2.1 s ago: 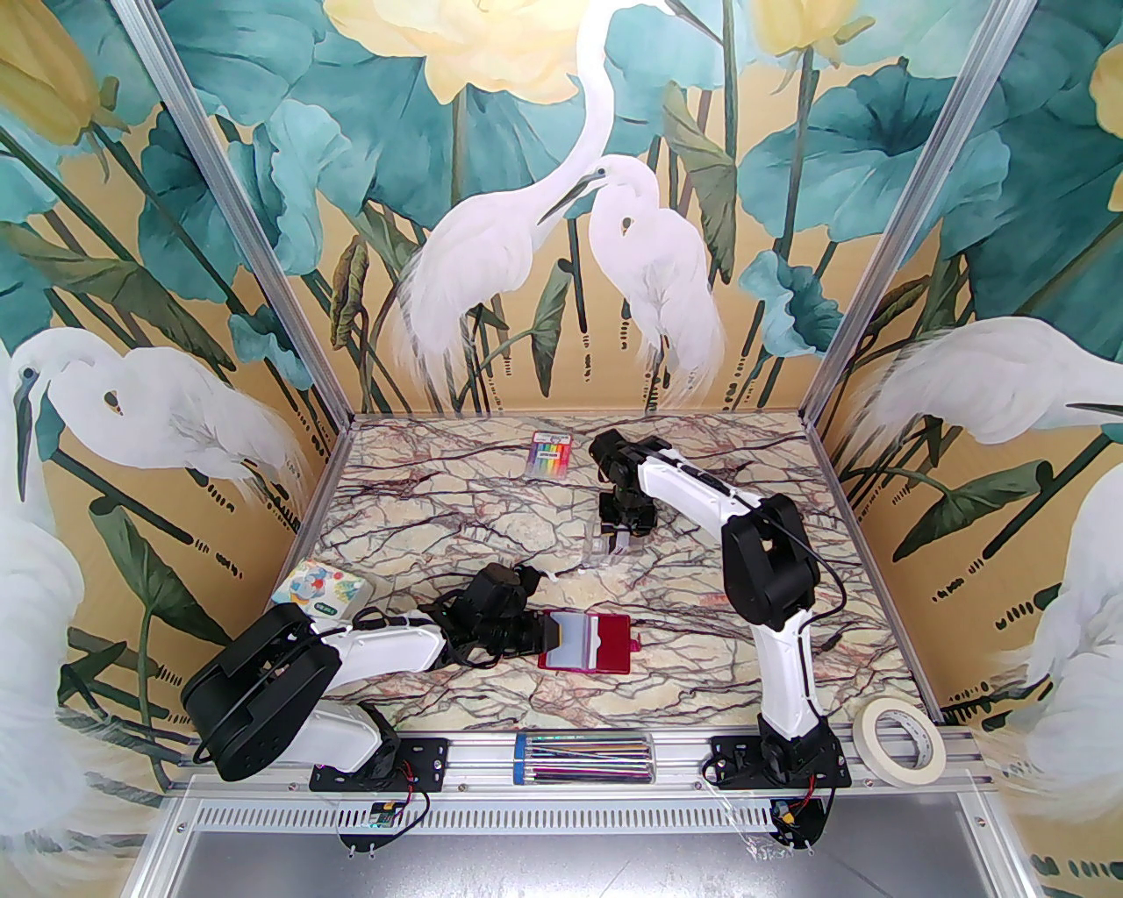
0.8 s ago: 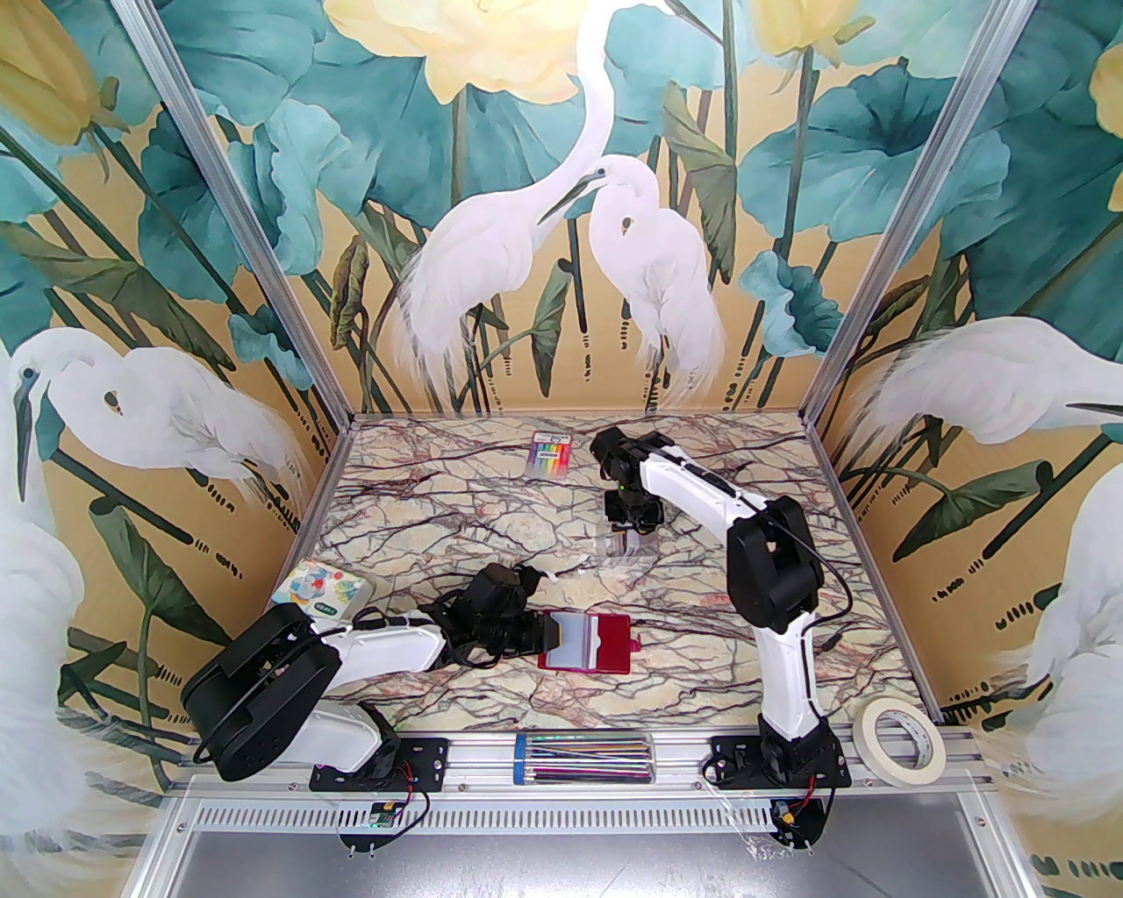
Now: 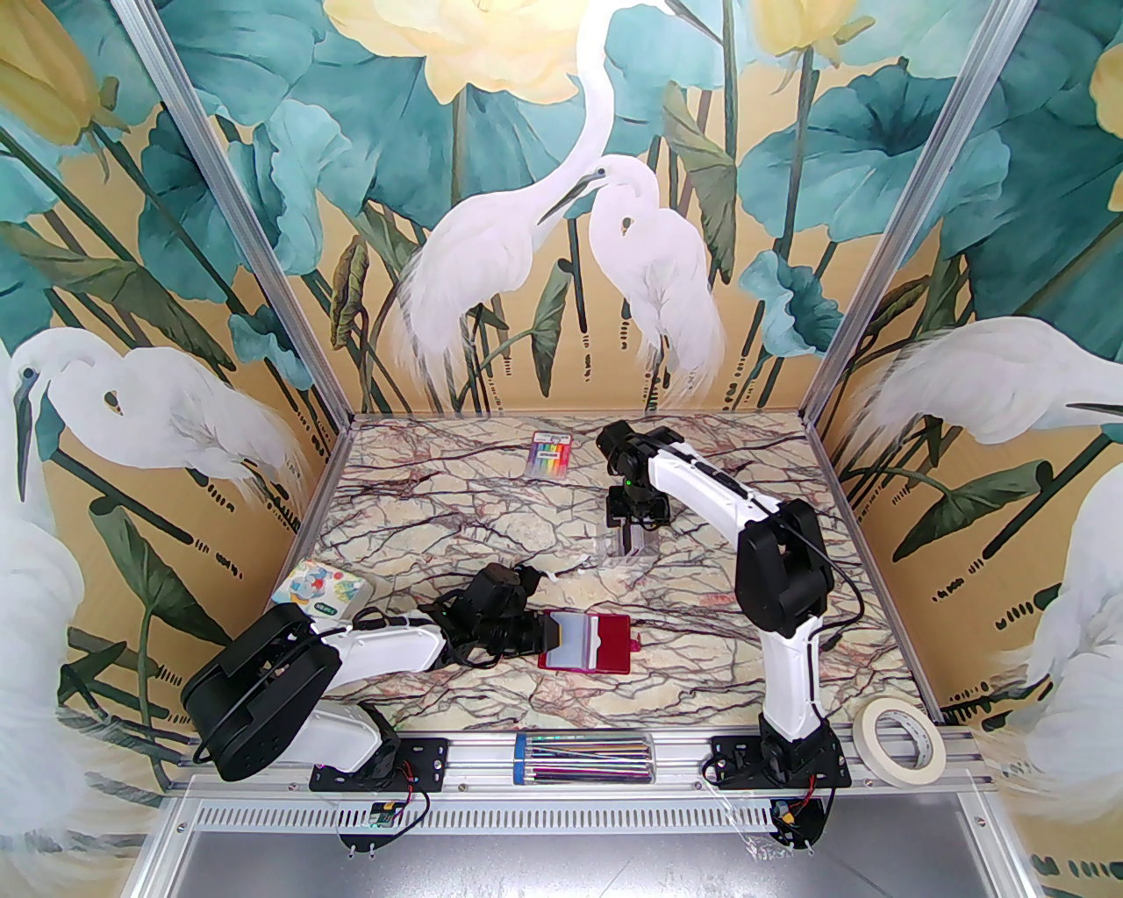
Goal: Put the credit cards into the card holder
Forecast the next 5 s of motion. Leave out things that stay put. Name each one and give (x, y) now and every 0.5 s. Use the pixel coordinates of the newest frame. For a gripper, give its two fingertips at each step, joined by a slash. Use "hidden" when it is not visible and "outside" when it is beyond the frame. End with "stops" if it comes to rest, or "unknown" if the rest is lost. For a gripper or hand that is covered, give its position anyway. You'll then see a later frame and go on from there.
black credit card: (626, 535) (626, 535) (626, 535) (626, 535) (626, 535) (627, 535) (628, 535) (629, 535) (634, 535) (641, 534) (649, 533)
right gripper: (612, 523)/(644, 524) (612, 524)/(649, 526) (611, 530)/(650, 530) (613, 533)/(647, 533) (616, 532)/(641, 532) (620, 529)/(635, 529) (621, 528)/(636, 528) (622, 528)/(638, 528) (626, 529)/(642, 528) (633, 529)/(647, 527) (640, 528)/(653, 526)

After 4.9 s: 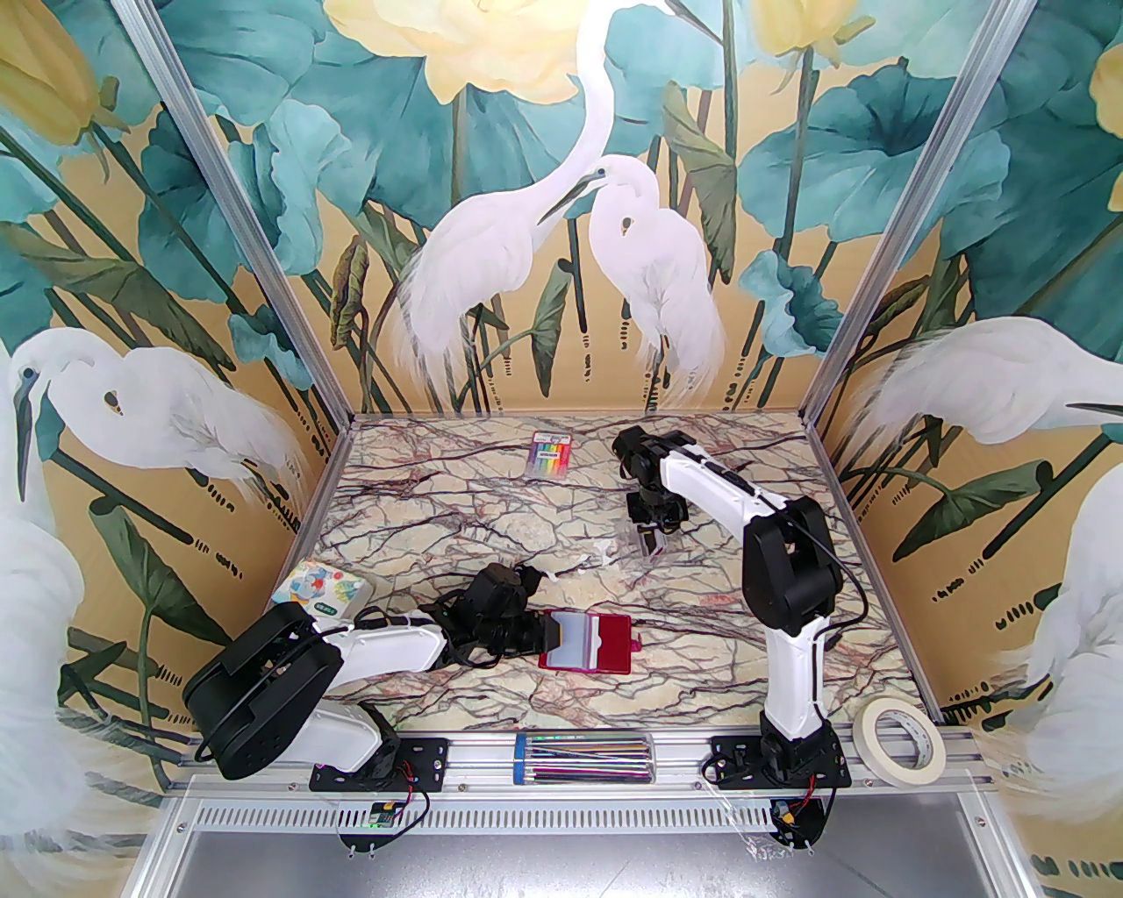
clear plastic card stand: (644, 533) (649, 531) (649, 531) (649, 531) (650, 531) (652, 531) (656, 530) (660, 530) (663, 530) stops
right gripper: (639, 528)/(651, 526) (642, 528)/(654, 526) (641, 527)/(654, 525) (640, 528)/(654, 526) (641, 531)/(655, 529) (643, 532)/(657, 530) (646, 531)/(660, 530) (649, 531)/(663, 529) (653, 529)/(666, 527) (659, 526)/(668, 525) (663, 520)/(668, 520)

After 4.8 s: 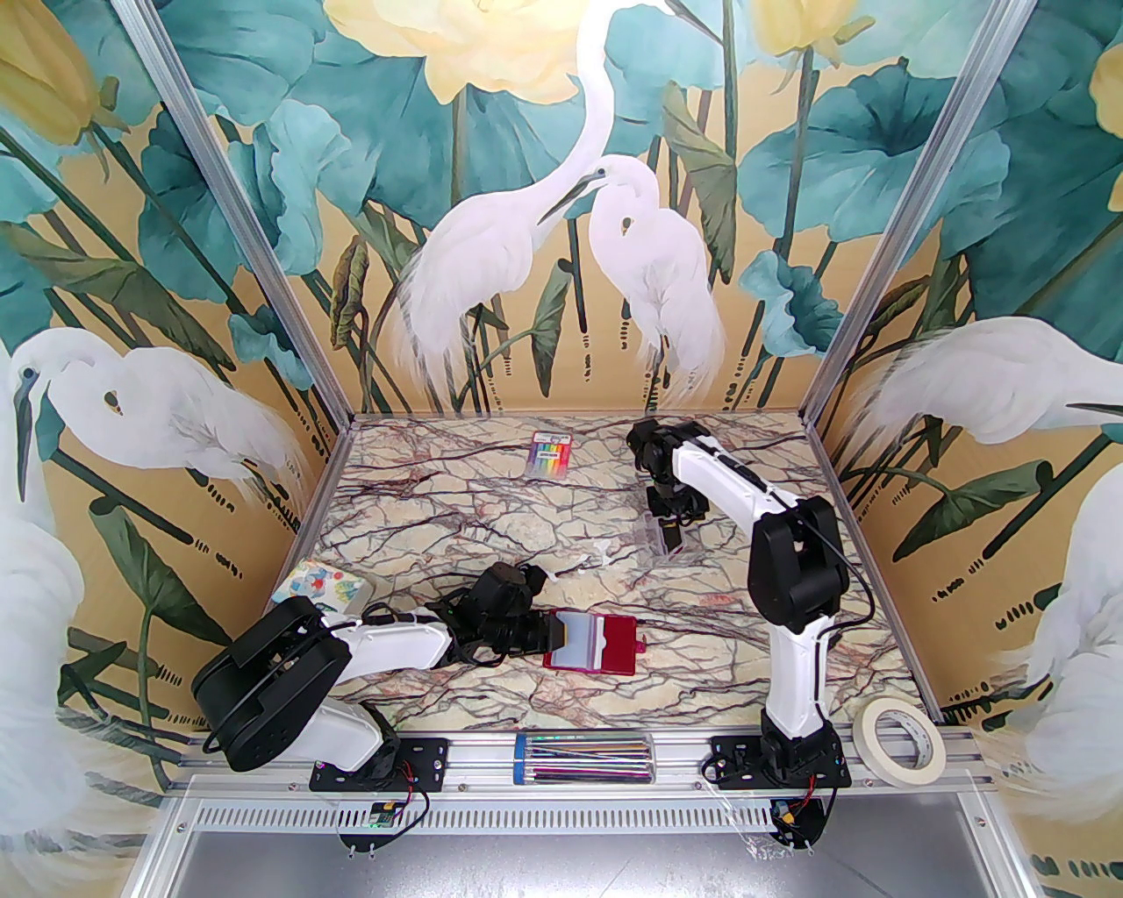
black credit card: (669, 530) (665, 519) (662, 509) (660, 500) (663, 495) (653, 509) (634, 529) (614, 546) (599, 560) stops
left gripper: (565, 633)/(565, 638) (566, 633)/(566, 638) (566, 633)/(566, 638) (565, 633)/(565, 638) (557, 630)/(557, 636) (556, 610)/(556, 615) (563, 588)/(564, 596) (574, 571)/(576, 582) (581, 564)/(583, 575) stops
right gripper: (663, 523)/(669, 523) (661, 514)/(667, 514) (659, 506)/(665, 506) (659, 498)/(664, 499) (662, 493)/(667, 494) (657, 504)/(660, 508) (645, 522)/(646, 528) (630, 541)/(631, 546) (616, 553)/(616, 558) (609, 555)/(609, 560) (611, 555)/(604, 568)

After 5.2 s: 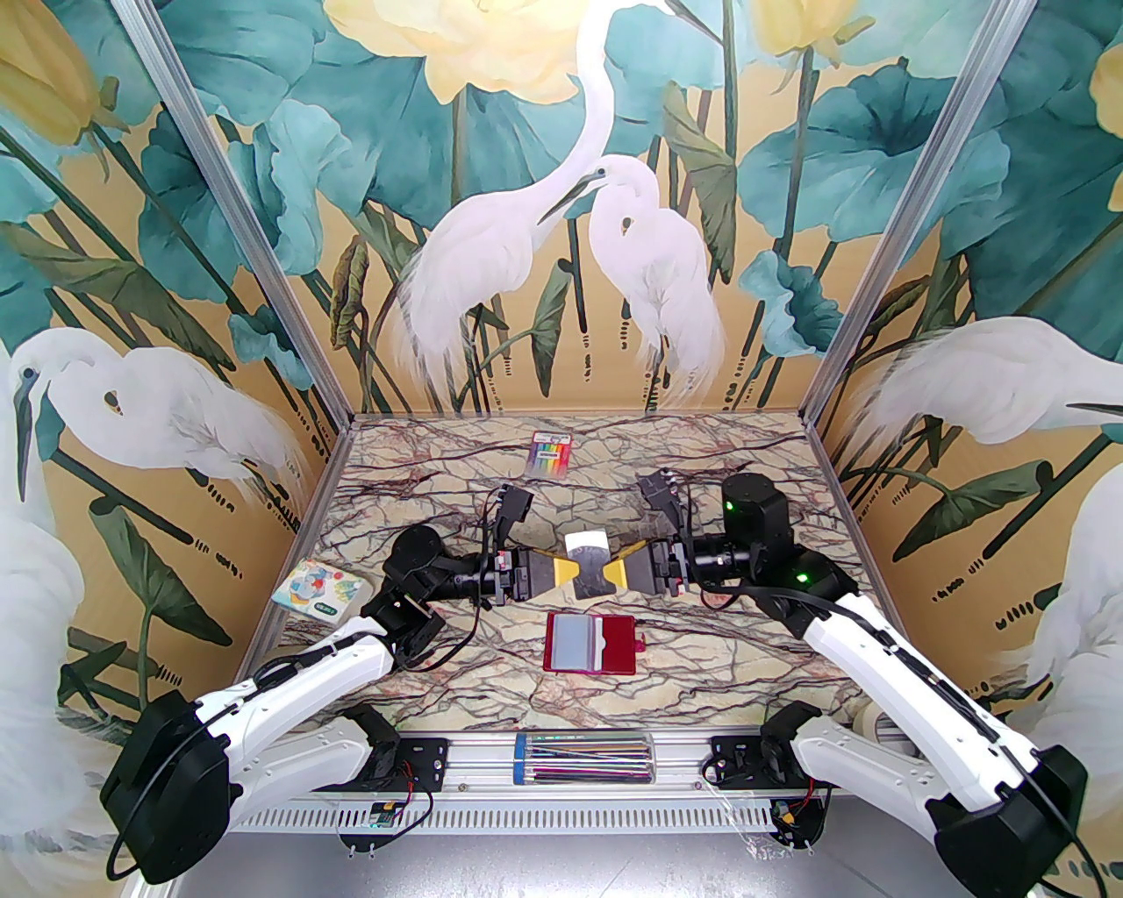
black credit card: (591, 565) (592, 569) (593, 573) (593, 574) (593, 572) (599, 588) (605, 609) (604, 616) (602, 623) (600, 631) (598, 637)
left gripper: (579, 567)/(579, 572) (580, 569)/(581, 576) (581, 571)/(582, 580) (581, 572)/(583, 581) (578, 570)/(580, 581) (565, 592)/(566, 602) (549, 619)/(549, 628) (563, 617)/(561, 630) (560, 620)/(558, 632) stops
right gripper: (612, 556)/(602, 572) (608, 561)/(602, 572) (603, 566)/(602, 572) (602, 567)/(602, 572) (600, 565)/(600, 570) (606, 582)/(606, 587) (612, 603)/(612, 609) (611, 607)/(611, 612) (608, 614)/(608, 620) (606, 622)/(606, 627) (604, 628)/(604, 633)

